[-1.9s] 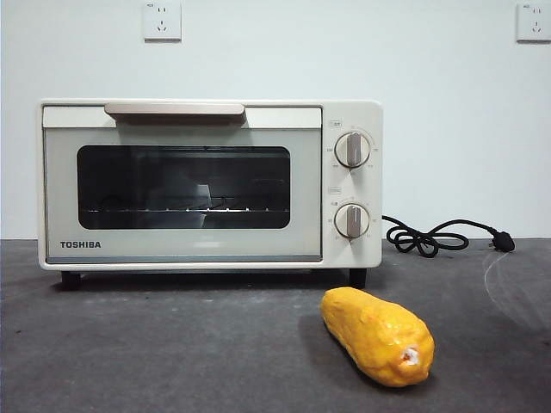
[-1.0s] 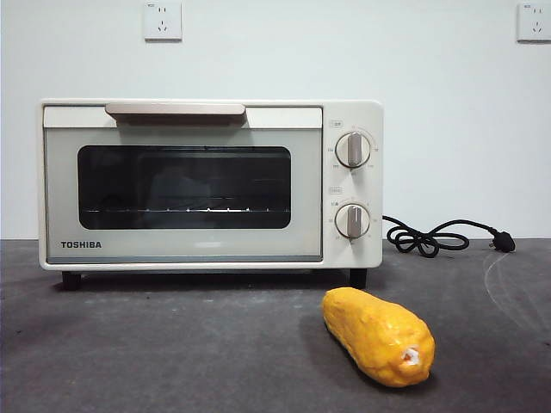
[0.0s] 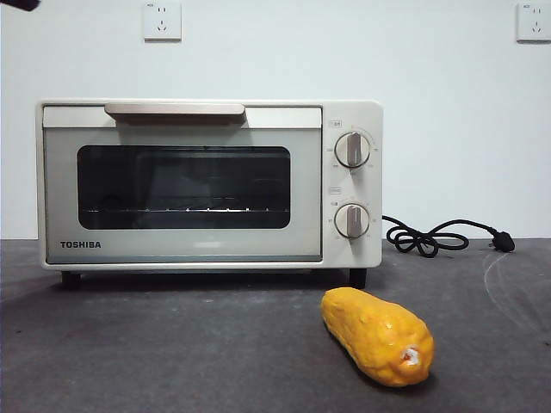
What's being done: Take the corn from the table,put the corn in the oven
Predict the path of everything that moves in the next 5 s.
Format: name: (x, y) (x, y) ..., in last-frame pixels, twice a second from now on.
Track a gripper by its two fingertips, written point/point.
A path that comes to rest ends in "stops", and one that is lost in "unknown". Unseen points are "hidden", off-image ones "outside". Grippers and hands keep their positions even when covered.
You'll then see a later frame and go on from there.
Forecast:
yellow corn: (377, 336) (377, 336) (377, 336) (339, 319) (312, 120) hidden hidden hidden hidden hidden hidden
oven door with glass window: (182, 183) (182, 183) (182, 183) (182, 183) (182, 183) (182, 183) (182, 183) (182, 183) (174, 205) (176, 278) (176, 280)
left gripper: (31, 9)/(38, 3) (66, 37)/(74, 31) (64, 39)/(73, 33) (87, 31)/(95, 25) (121, 43)/(127, 36) (144, 74)/(149, 68) (151, 99)/(158, 95) (151, 107)/(158, 103) (127, 176)/(139, 170) (86, 130)/(96, 126) outside
right gripper: outside (348, 147)/(439, 187) (332, 287)/(419, 298) (295, 318)/(364, 312) outside outside outside outside outside outside outside

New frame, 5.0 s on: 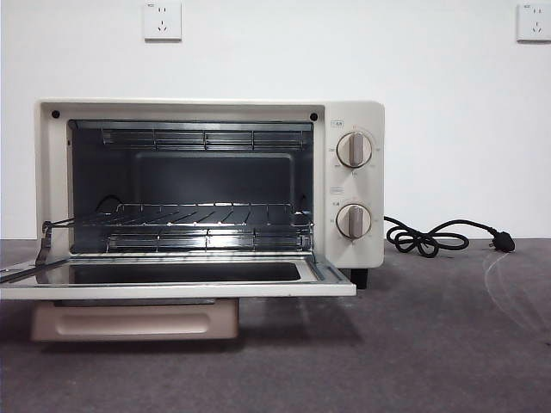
yellow corn: hidden (134, 4) (116, 126) (195, 179) (227, 189) (227, 200) stops
right gripper: outside outside (107, 143)/(123, 114) (193, 192)/(203, 166) (225, 201)/(234, 172) (220, 221)/(241, 164) (214, 220)/(236, 160) (160, 180)/(189, 123) (168, 65)/(189, 36) outside outside

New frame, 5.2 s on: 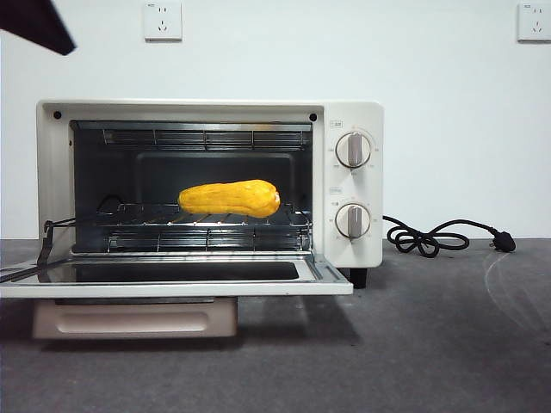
yellow corn: (230, 199) (230, 199) (230, 199) (230, 199) (232, 197) (235, 187) (236, 188) (236, 192) stops
oven door with glass window: (175, 280) (175, 280) (175, 280) (175, 280) (177, 275) (178, 220) (182, 185) stops
left gripper: (65, 54)/(74, 47) outside outside outside outside (28, 206)/(31, 200) (45, 164)/(48, 158) (58, 134)/(61, 128) (62, 127)/(65, 122) (34, 102)/(39, 97) outside

